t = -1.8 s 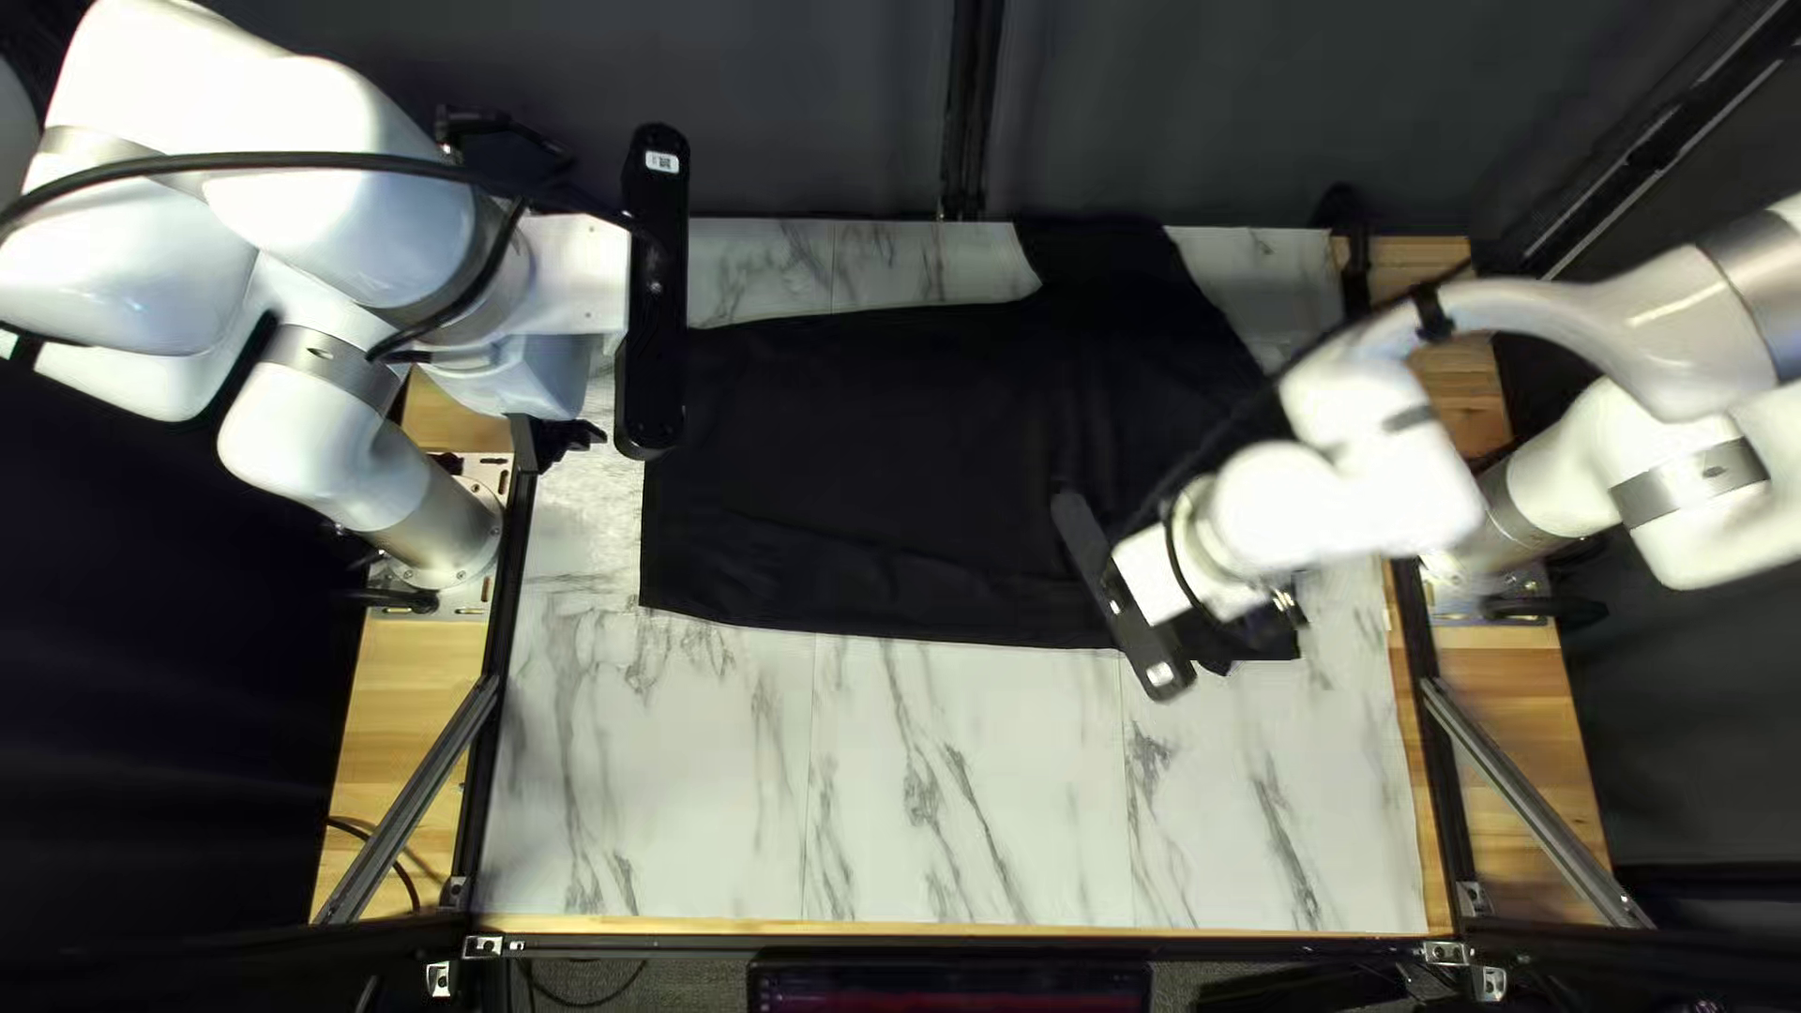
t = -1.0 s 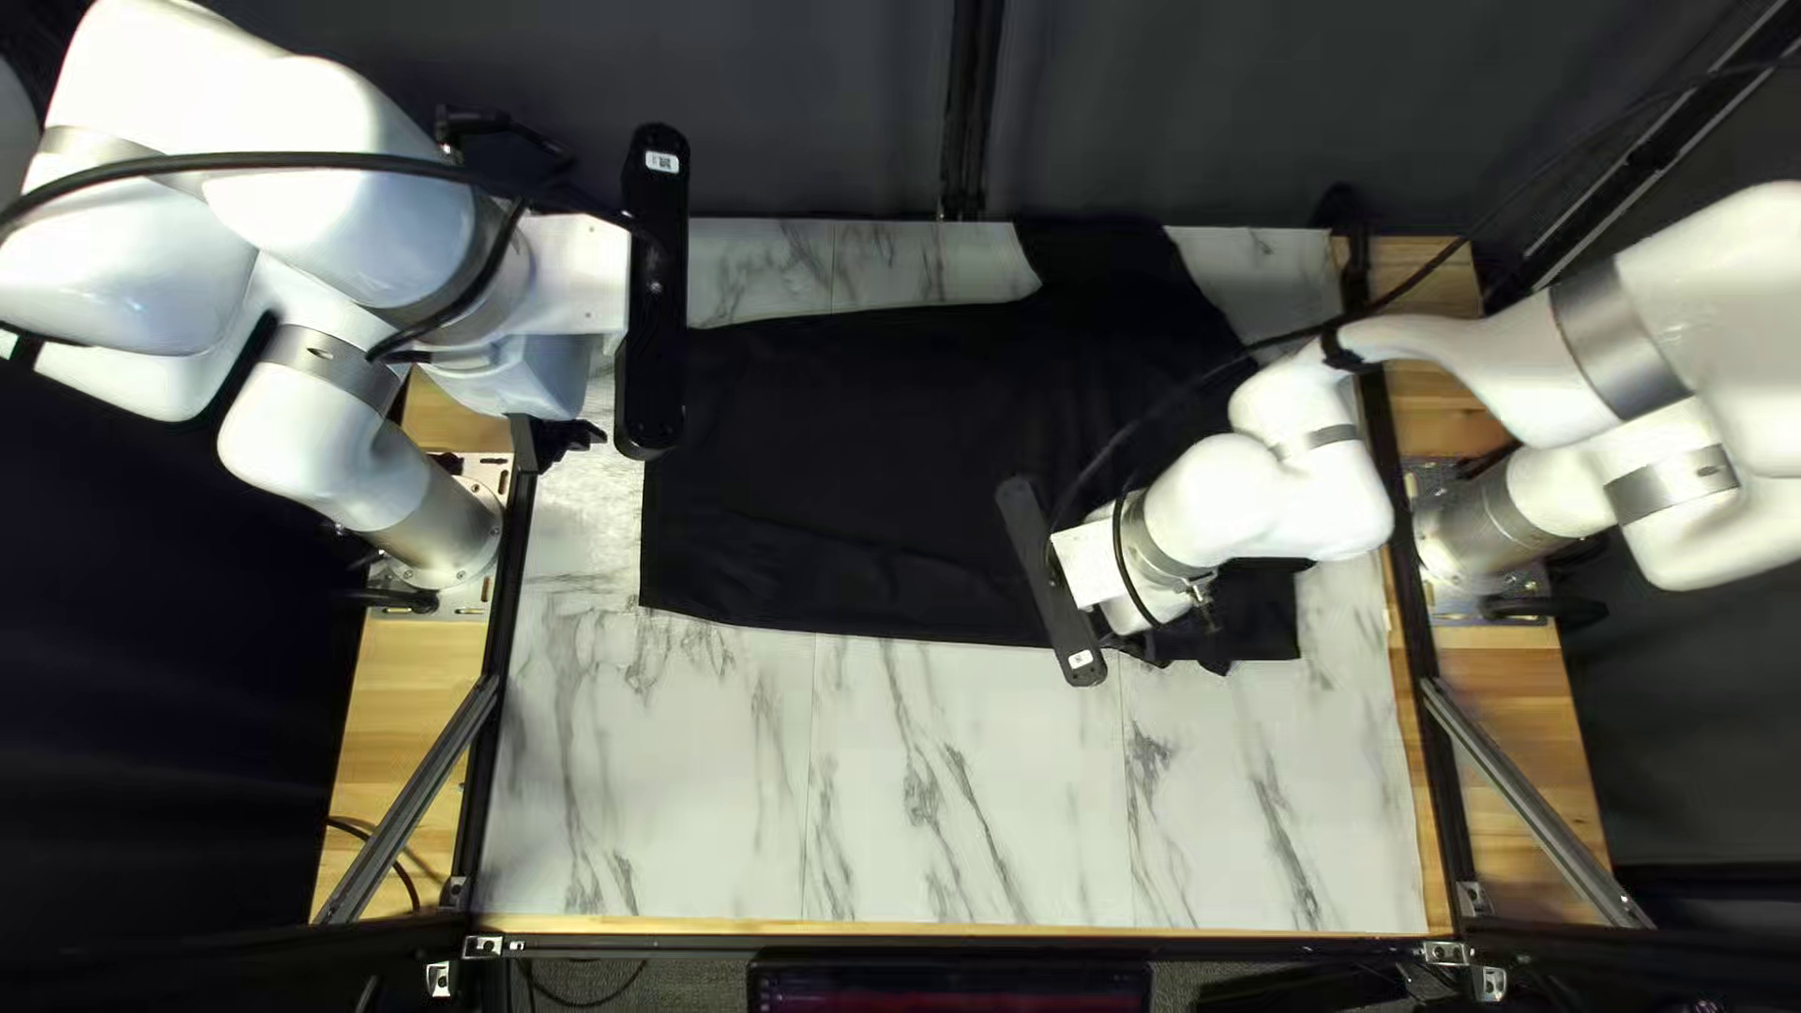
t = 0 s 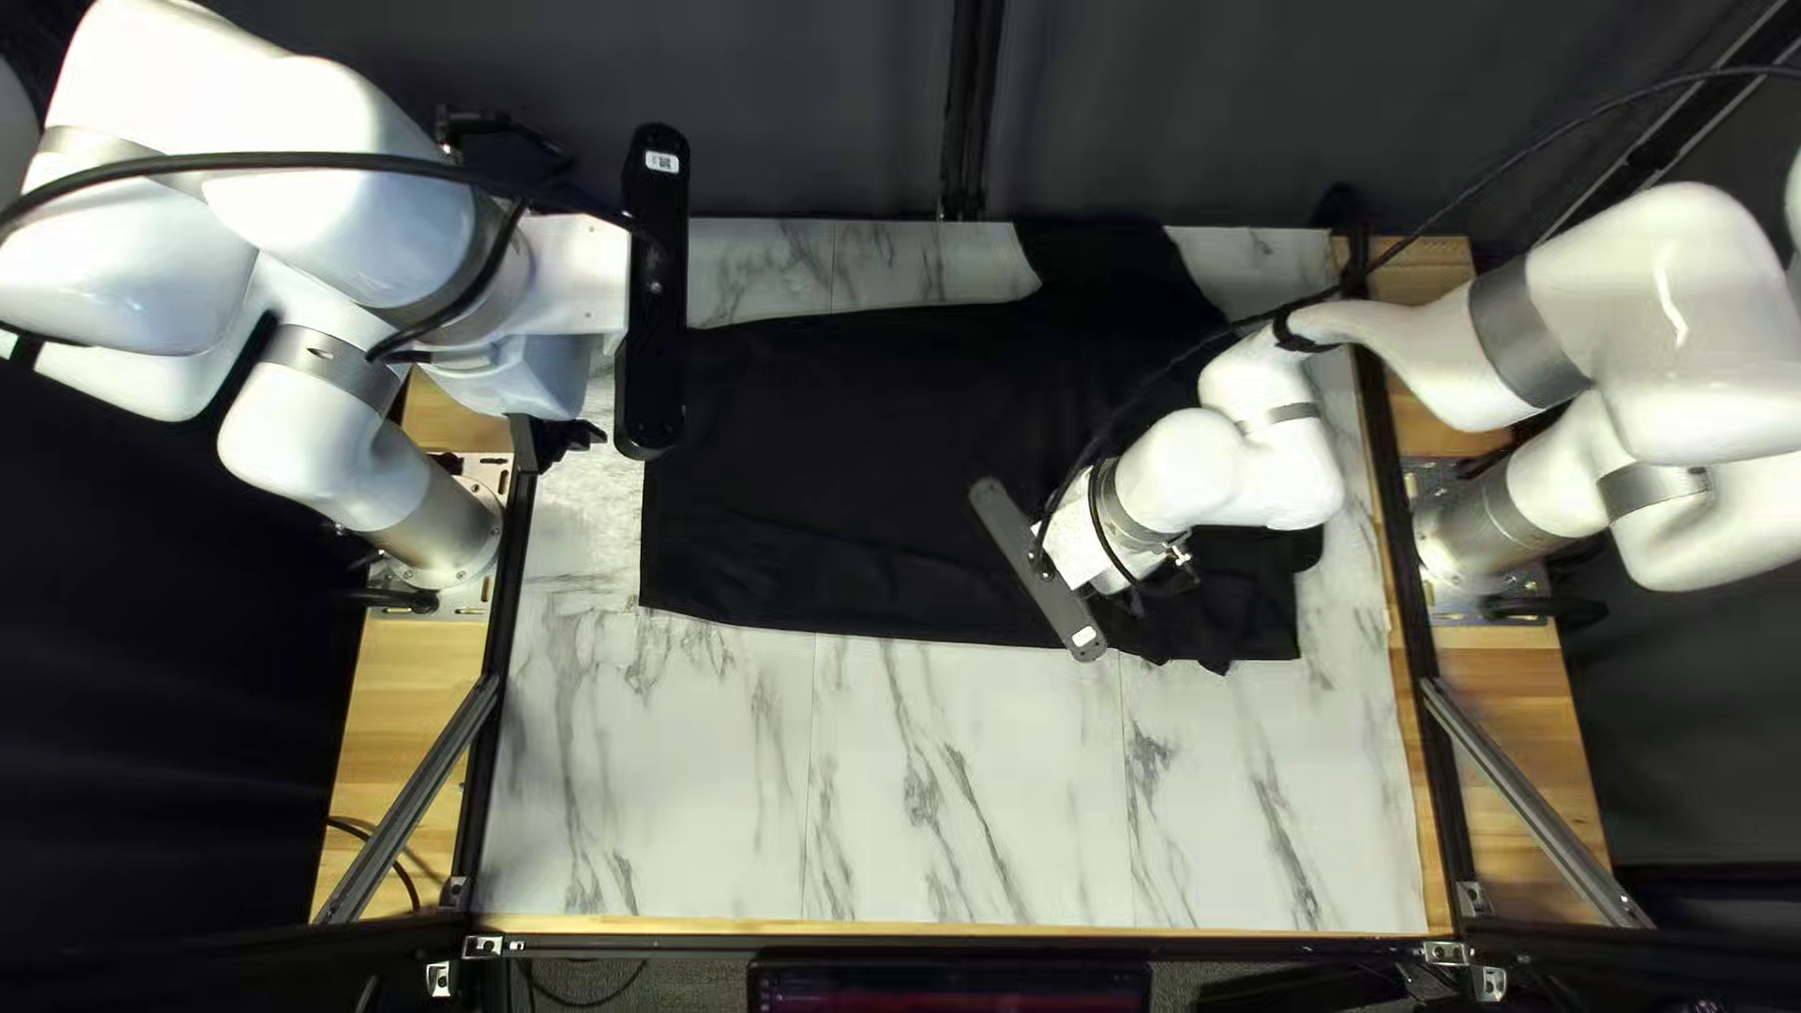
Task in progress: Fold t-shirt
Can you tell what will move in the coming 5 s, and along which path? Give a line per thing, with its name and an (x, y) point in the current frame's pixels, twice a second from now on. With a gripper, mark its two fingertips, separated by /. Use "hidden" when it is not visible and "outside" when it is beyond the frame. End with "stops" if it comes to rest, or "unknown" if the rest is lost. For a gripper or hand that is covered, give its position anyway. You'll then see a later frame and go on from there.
right gripper: (1157, 582)/(1109, 521) (1157, 604)/(1103, 543) (1174, 639)/(1117, 580) (1192, 677)/(1136, 620) (1190, 670)/(1137, 613) (1193, 674)/(1139, 618) (1200, 680)/(1146, 623) (1196, 675)/(1147, 623) (1187, 666)/(1150, 627) (1185, 661)/(1158, 631) (1186, 656)/(1167, 636)

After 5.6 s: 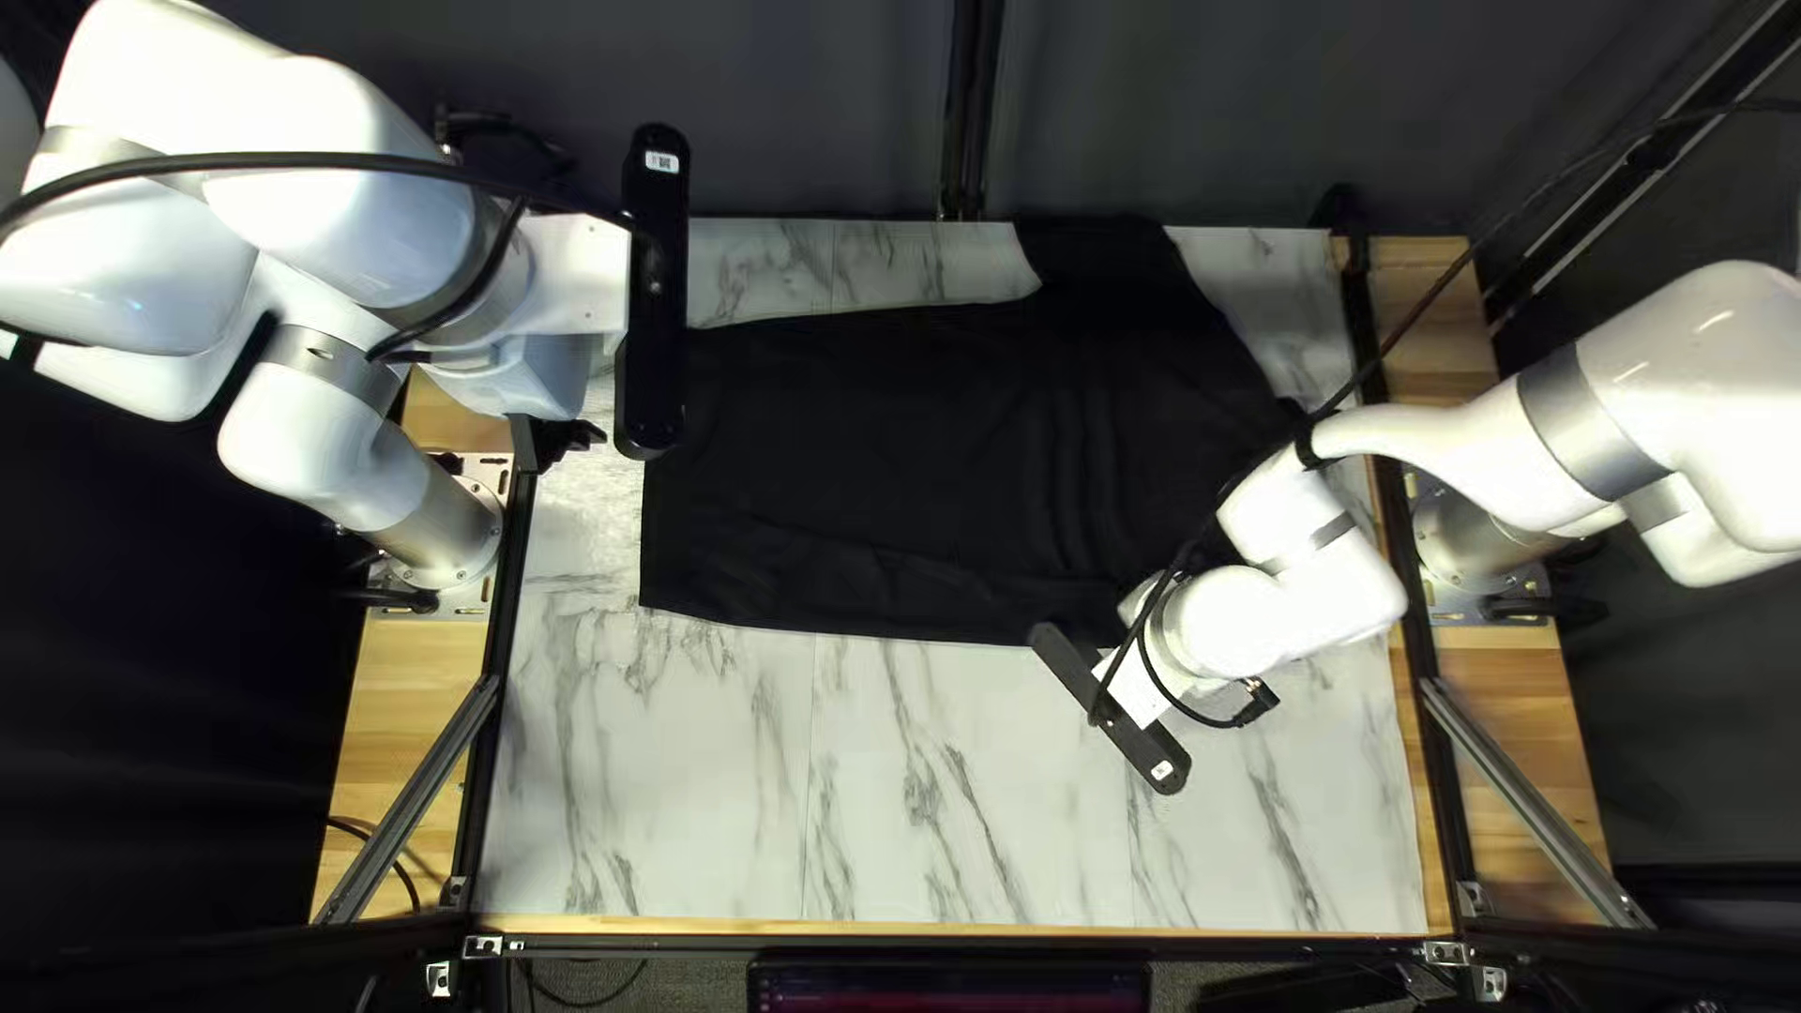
right gripper: (1188, 650)/(1179, 642) (1199, 646)/(1190, 637) (1204, 613)/(1196, 602) (1207, 605)/(1185, 570) (1204, 650)/(1162, 582) (1236, 648)/(1192, 579) (1270, 662)/(1222, 593) (1285, 684)/(1232, 618) (1269, 682)/(1216, 618) stops

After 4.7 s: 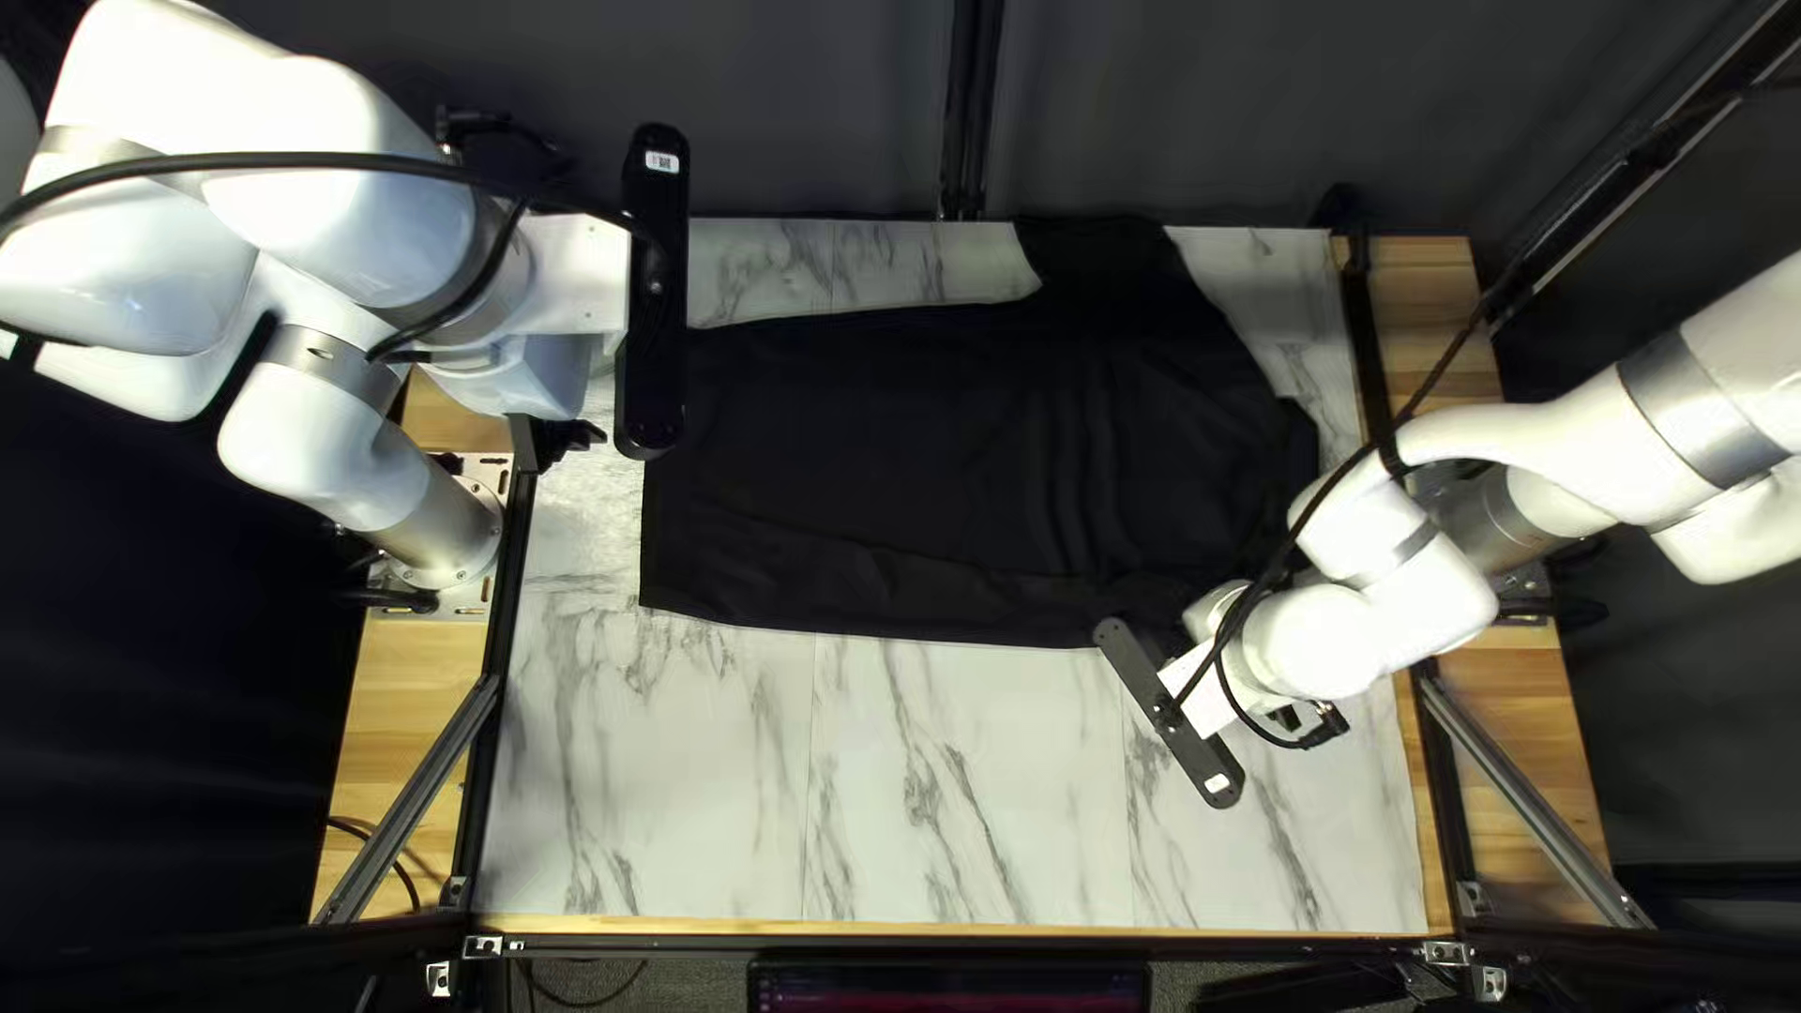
right gripper: (1266, 681)/(1216, 619) (1261, 675)/(1219, 625) (1258, 666)/(1228, 630) (1255, 657)/(1237, 635) (1251, 649)/(1243, 638) (1248, 646)/(1240, 635) (1252, 646)/(1243, 634) (1260, 650)/(1252, 638) (1259, 643)/(1251, 631) (1260, 639)/(1252, 627) (1265, 662)/(1245, 637)

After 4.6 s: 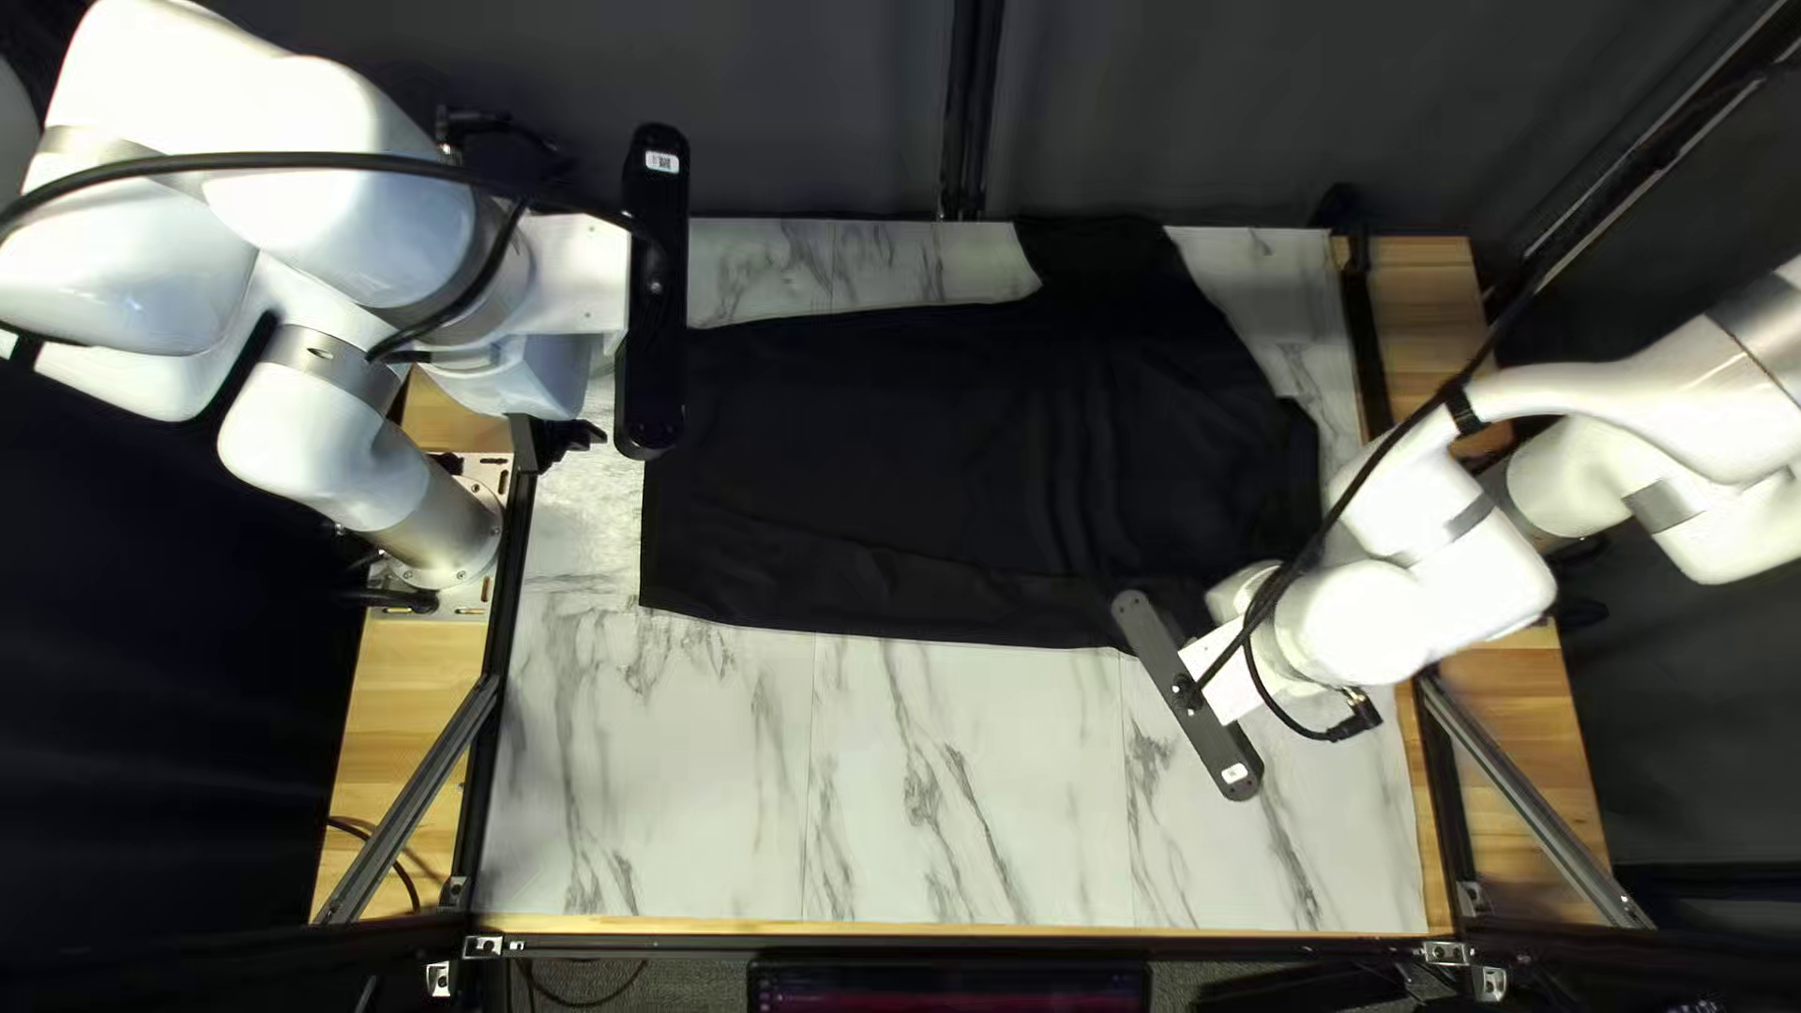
right gripper: (1261, 639)/(1252, 627) (1267, 666)/(1243, 637) (1276, 657)/(1232, 595) (1288, 621)/(1242, 551) (1299, 577)/(1254, 504) (1284, 509)/(1241, 439) (1269, 440)/(1228, 373) (1253, 381)/(1215, 317) (1238, 352)/(1210, 293) stops

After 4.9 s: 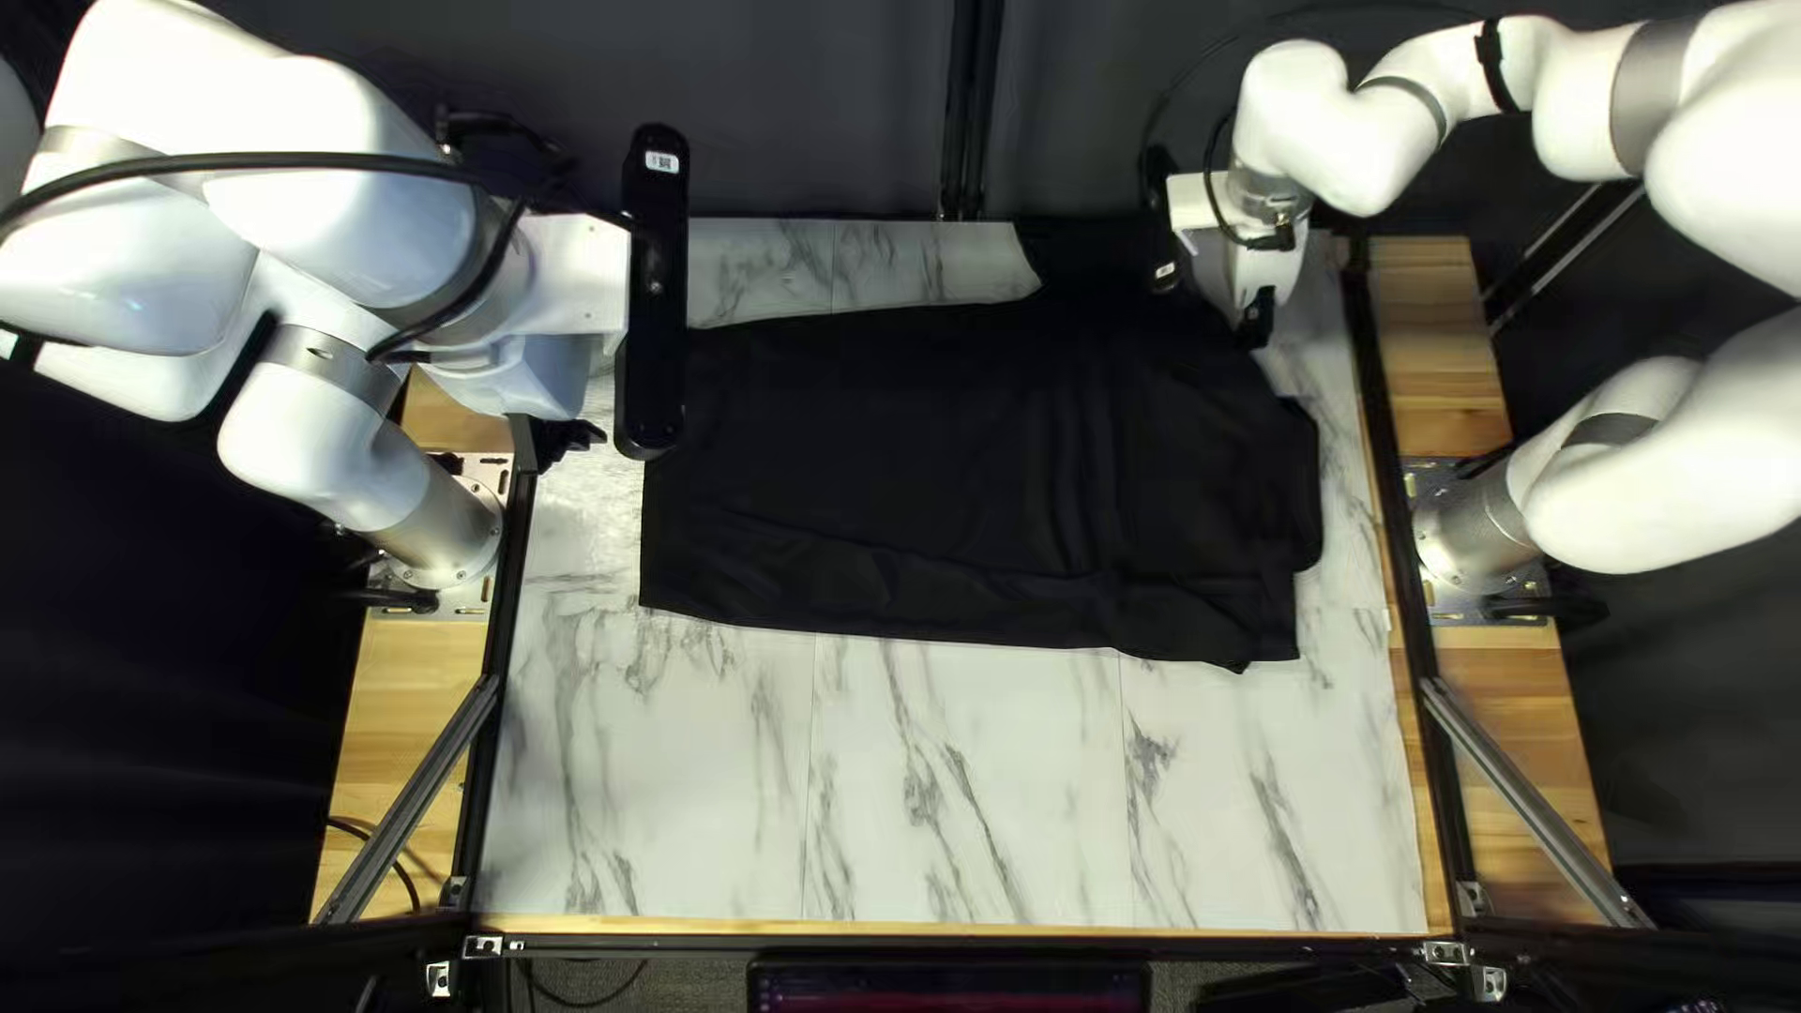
right gripper: (1238, 352)/(1221, 293) (1224, 332)/(1204, 275) (1216, 317)/(1189, 262) (1217, 311)/(1183, 258) (1214, 309)/(1179, 255) (1202, 307)/(1172, 253) (1190, 305)/(1164, 252) (1183, 303)/(1161, 250) (1186, 302)/(1164, 248) (1187, 298)/(1168, 254) (1176, 284)/(1171, 270)

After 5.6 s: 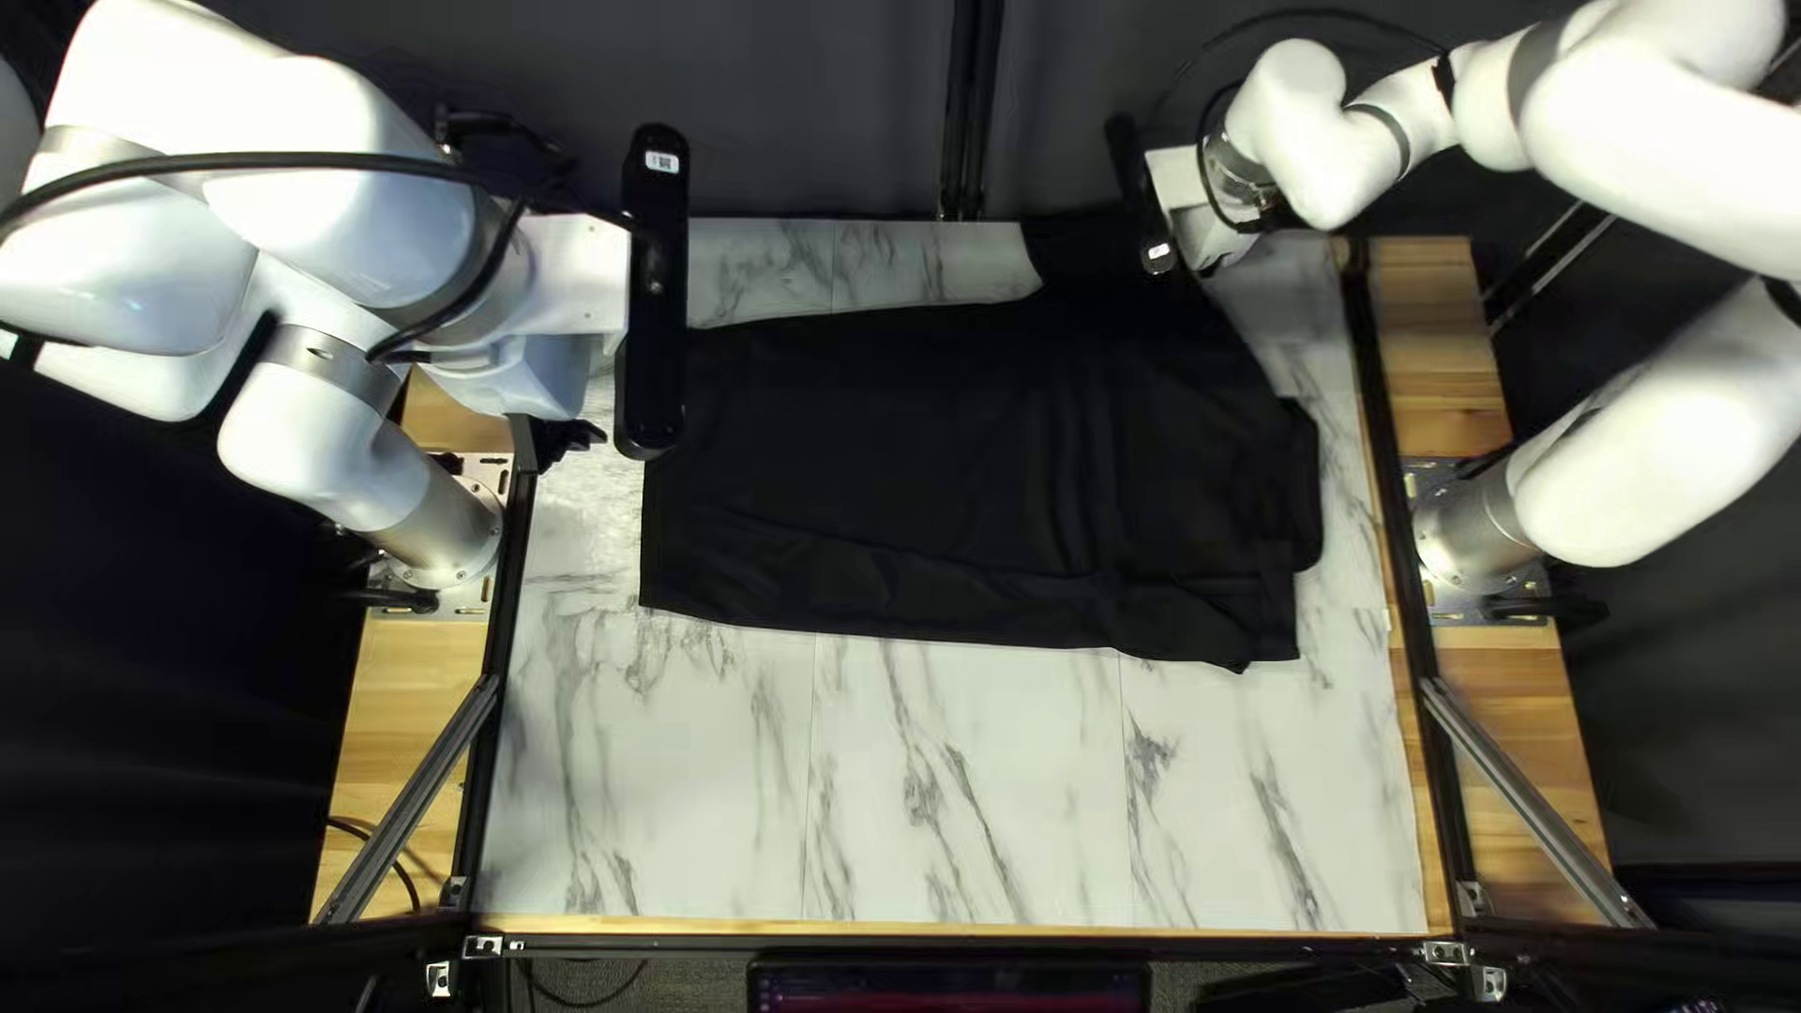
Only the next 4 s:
black t-shirt: (988, 462) (988, 464) (988, 473) (985, 481) (985, 487) stops
right gripper: (1179, 281)/(1174, 270) (1184, 300)/(1179, 289) (1210, 343)/(1207, 332) (1234, 381)/(1232, 370) (1241, 402)/(1238, 391) (1234, 450)/(1230, 439) (1227, 498)/(1221, 487) (1241, 512)/(1225, 476) (1255, 526)/(1229, 464)

